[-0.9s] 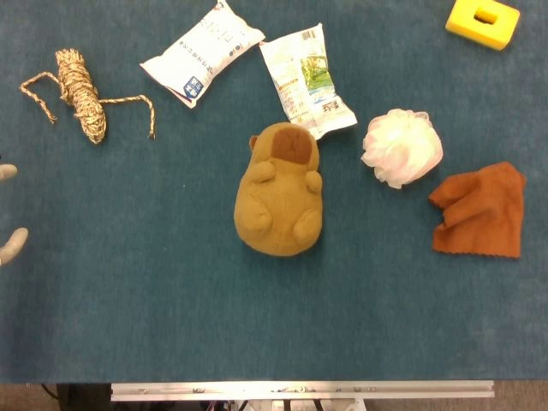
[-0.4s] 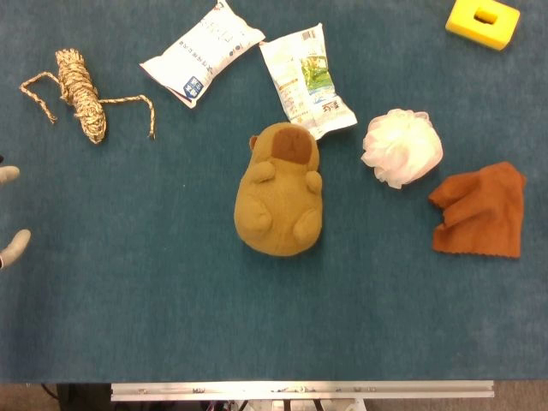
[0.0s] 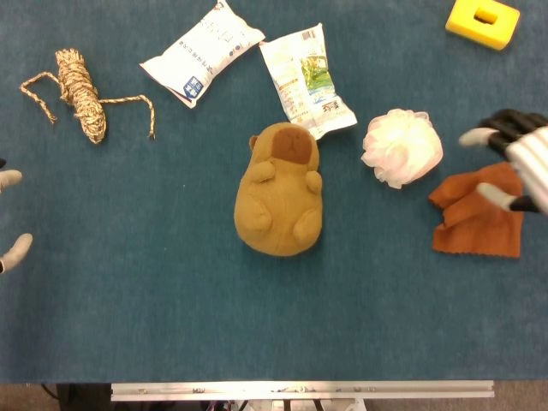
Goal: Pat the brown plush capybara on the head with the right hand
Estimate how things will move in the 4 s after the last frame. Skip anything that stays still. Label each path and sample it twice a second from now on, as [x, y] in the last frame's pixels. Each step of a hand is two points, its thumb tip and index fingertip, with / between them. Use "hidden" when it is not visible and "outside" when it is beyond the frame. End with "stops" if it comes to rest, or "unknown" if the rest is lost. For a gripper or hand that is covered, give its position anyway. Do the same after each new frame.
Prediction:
left robot hand: [28, 237]/[19, 176] [23, 241]/[12, 180] [12, 241]/[1, 180] [8, 241]/[0, 180] [7, 241]/[0, 180] [8, 241]/[0, 180] [8, 241]/[0, 179] [8, 236]/[0, 174] [11, 228]/[1, 167]
right robot hand: [480, 187]/[462, 141] [377, 190]/[353, 161] [330, 194]/[305, 168] [319, 189]/[301, 168] [315, 187]/[291, 163] [315, 189]/[294, 169] [323, 192]/[307, 175] [359, 177]/[330, 134] [506, 163]/[488, 107]

